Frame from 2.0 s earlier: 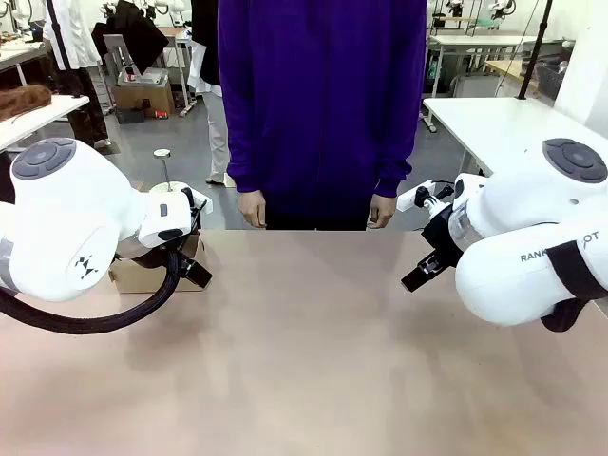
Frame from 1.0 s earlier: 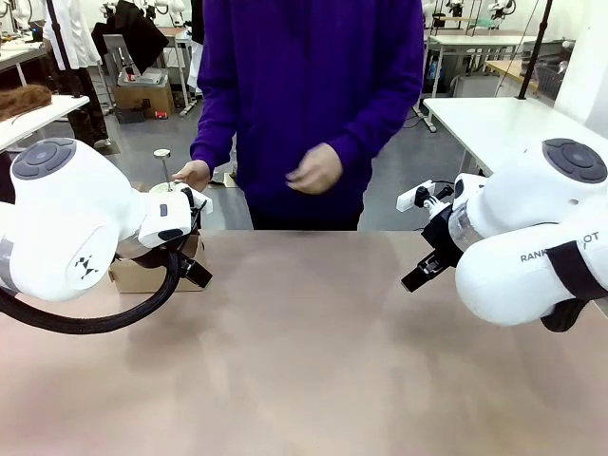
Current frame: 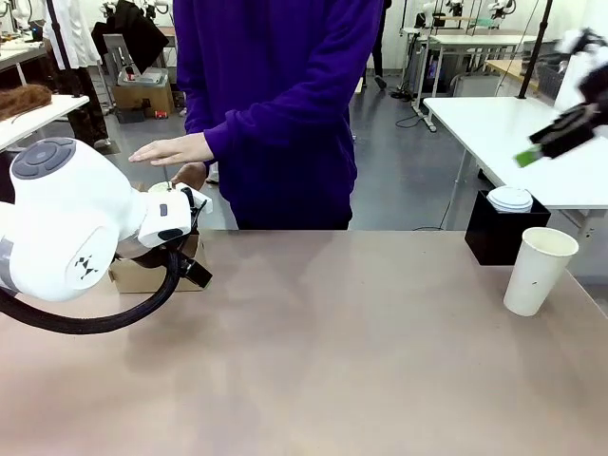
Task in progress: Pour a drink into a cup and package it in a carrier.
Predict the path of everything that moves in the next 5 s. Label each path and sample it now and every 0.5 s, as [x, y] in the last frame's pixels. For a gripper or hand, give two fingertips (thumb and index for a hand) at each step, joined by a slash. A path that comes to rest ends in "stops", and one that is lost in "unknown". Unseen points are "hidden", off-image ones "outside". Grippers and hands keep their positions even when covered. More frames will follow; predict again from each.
glass French press: [177, 217] [177, 217] [177, 217] [177, 217] [177, 217] [177, 217] [177, 217] [181, 212] [190, 155] [200, 126] [206, 135]
white paper cup: [538, 272] [538, 272] [538, 272] [538, 272] [538, 272] [538, 272] [538, 272] [538, 272] [532, 269] [530, 267] [526, 263]
hand on the right: [152, 162]/[129, 160] [152, 167]/[130, 164] [155, 175]/[132, 172] [160, 186]/[137, 182] [164, 191]/[143, 185] [165, 192]/[144, 187] [165, 191]/[143, 186] [169, 180]/[146, 176] [175, 119]/[154, 117] [184, 81]/[168, 80] [198, 91]/[177, 89]
robot's right gripper: [529, 145]/[514, 162] [569, 173]/[563, 190] [575, 167]/[569, 185] outside outside [585, 253]/[587, 277] [577, 257]/[580, 280] [564, 260]/[567, 281] [547, 257]/[548, 277] [535, 254]/[533, 272] [521, 250]/[518, 268]

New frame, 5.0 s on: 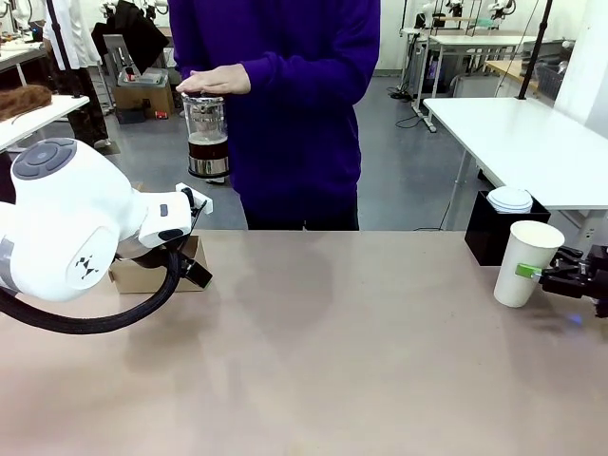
glass French press: [206, 135] [221, 133] [242, 131] [262, 129] [273, 130] [286, 137] [307, 149] [320, 156] [321, 156] [323, 156] [326, 154]
white paper cup: [526, 263] [524, 262] [525, 256] [493, 214] [408, 196] [365, 200] [359, 205] stops
hand on the left: outside outside [236, 93]/[234, 107] [250, 88]/[247, 104] [261, 86]/[257, 103] [275, 95]/[270, 113] [299, 111]/[293, 126] [321, 118]/[314, 132] [333, 121]/[324, 133] [341, 123]/[333, 133] [348, 121]/[339, 131]
hand on the right: [198, 91]/[177, 89] [223, 87]/[201, 85] [249, 86]/[227, 82] [263, 70]/[252, 79] [271, 66]/[268, 79] [285, 73]/[291, 87] [307, 86]/[322, 104] [325, 100]/[345, 121] [332, 109]/[354, 130] [335, 111]/[359, 136] [340, 113]/[365, 140]
robot's right gripper: [521, 250]/[518, 268] [513, 251]/[512, 265] [516, 249]/[514, 263] [492, 200]/[486, 213] [396, 182]/[387, 194] [357, 190]/[347, 200] [358, 195]/[347, 205] stops

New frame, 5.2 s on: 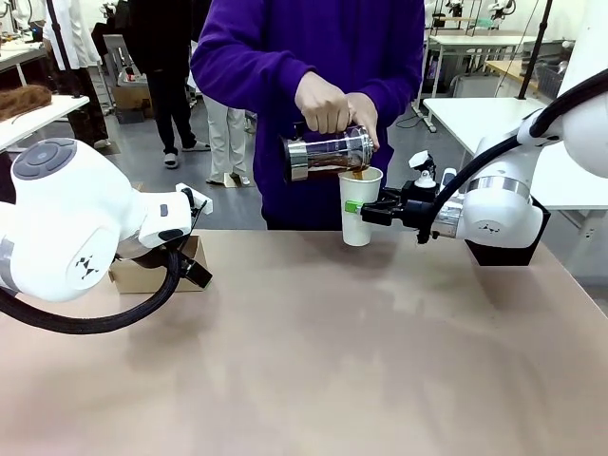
glass French press: [328, 154] [329, 154] [325, 159] [313, 163] [239, 184] [183, 210] [173, 215] stops
hand on the left: [351, 120]/[342, 130] [353, 118]/[344, 129] [334, 123]/[327, 134] [297, 132]/[295, 144] [242, 145]/[239, 158] [191, 172]/[194, 183] [198, 204]/[197, 211] [223, 225]/[218, 231] [252, 227]/[246, 235] [279, 219]/[275, 235] [307, 205]/[308, 237]
hand on the right: [342, 114]/[367, 142] [344, 114]/[369, 142] [331, 111]/[355, 131] [300, 106]/[319, 115] [247, 140]/[230, 139] [192, 172]/[167, 171] [256, 180]/[247, 188] [313, 181]/[314, 197] outside [462, 154]/[475, 166] [414, 161]/[429, 174]

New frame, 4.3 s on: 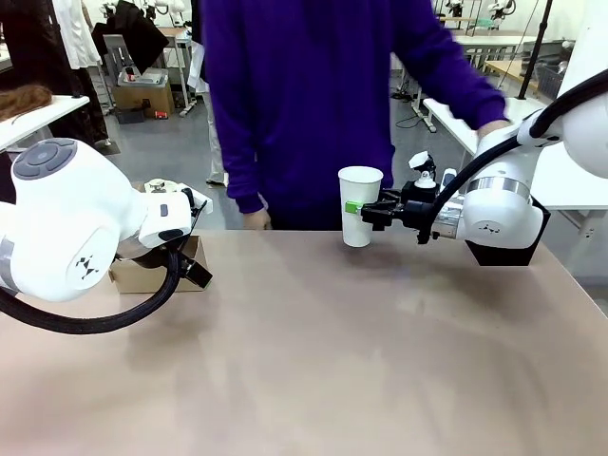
glass French press: [172, 216] [172, 216] [172, 216] [172, 216] [172, 216] [172, 216] [172, 216] [172, 216] [172, 216] [174, 214] [251, 195]
white paper cup: [359, 205] [359, 205] [359, 205] [359, 205] [359, 205] [359, 205] [359, 205] [359, 205] [359, 205] [361, 195] [377, 171]
white plastic lid: hidden hidden hidden [363, 171] [362, 175] [362, 176] [362, 176] [362, 176] [362, 176] [365, 163] [383, 130]
hand on the left: [268, 225]/[261, 234] [296, 211]/[295, 236] [323, 196]/[328, 238] [341, 186]/[349, 236] [342, 185]/[351, 229] [342, 188]/[352, 228] [334, 195]/[337, 242] [286, 220]/[280, 234] [179, 181]/[185, 193] [174, 178]/[183, 188] [243, 164]/[248, 174]
hand on the right: [482, 152]/[493, 163] [433, 158]/[447, 171] [384, 164]/[401, 179] [352, 168]/[367, 184] [343, 169]/[351, 185] [333, 166]/[346, 188] [341, 151]/[359, 166] [379, 179]/[387, 187] [386, 192]/[390, 200] [393, 215]/[394, 220] outside
robot's right gripper: [357, 197]/[346, 206] [357, 197]/[346, 206] [357, 197]/[346, 206] [357, 196]/[346, 206] [358, 196]/[347, 206] [359, 197]/[348, 206] [358, 198]/[347, 207] [357, 197]/[346, 207] [357, 197]/[346, 207] [359, 189]/[348, 199] [369, 138]/[358, 148]

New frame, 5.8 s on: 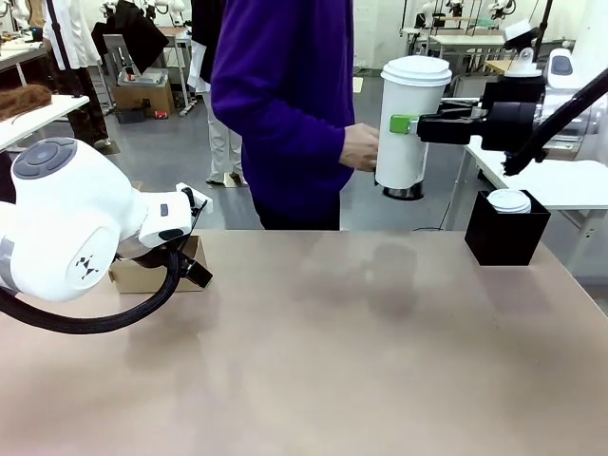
glass French press: [403, 158] [431, 119] [456, 88] hidden hidden hidden hidden hidden hidden hidden hidden
hand on the left: [383, 136]/[379, 148] outside [454, 70]/[453, 82] [484, 68]/[482, 79] [510, 65]/[506, 76] outside outside outside outside outside [361, 134]/[355, 137]
robot's left gripper: [207, 284]/[175, 263] [207, 284]/[175, 263] [207, 284]/[175, 263] [200, 270]/[167, 251] [170, 207]/[127, 195] [150, 178]/[102, 175] [162, 189]/[116, 191] [162, 191]/[115, 193] [147, 199]/[135, 200] [150, 201]/[135, 202] [142, 204]/[141, 204]

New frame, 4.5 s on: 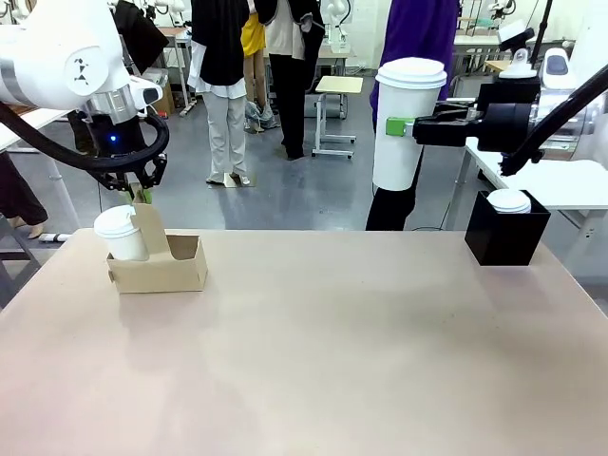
white paper cup: [404, 128] [404, 128] [404, 128] [404, 128] [404, 128] [404, 128] [404, 128] [404, 131] [405, 137] [406, 142] [404, 174]
white plastic lid: [411, 72] [411, 72] [411, 72] [411, 72] [411, 72] [411, 72] [411, 72] [412, 76] [412, 83] [412, 90] [410, 124]
cardboard cup carrier: [156, 255] [154, 256] [155, 253] [207, 248] [268, 262] [308, 289] [312, 306] [311, 313] stops
white lidded paper cup: [126, 243] [124, 245] [125, 243] [176, 237] [237, 249] [278, 274] [283, 294] [281, 302] stops
hand on the left: outside [361, 134]/[355, 137] [333, 118]/[327, 122] outside outside [286, 141]/[281, 145] [271, 151]/[266, 156] outside outside outside [279, 196]/[278, 202]
robot's left gripper: [150, 201]/[135, 202] [142, 204]/[141, 204] [144, 200]/[143, 200] [179, 174]/[178, 174] [275, 197]/[273, 197] [313, 222]/[312, 222] [318, 251]/[316, 251] [317, 258]/[316, 258] [338, 255]/[297, 254] [339, 226]/[284, 225] [263, 183]/[210, 180]
robot's right gripper: [397, 116]/[387, 125] [397, 116]/[387, 125] [397, 116]/[387, 125] [397, 116]/[387, 125] [397, 116]/[387, 125] [397, 116]/[387, 125] [397, 116]/[387, 125] [397, 116]/[387, 125] [397, 116]/[387, 125] [398, 127]/[390, 136] [392, 162]/[401, 171]

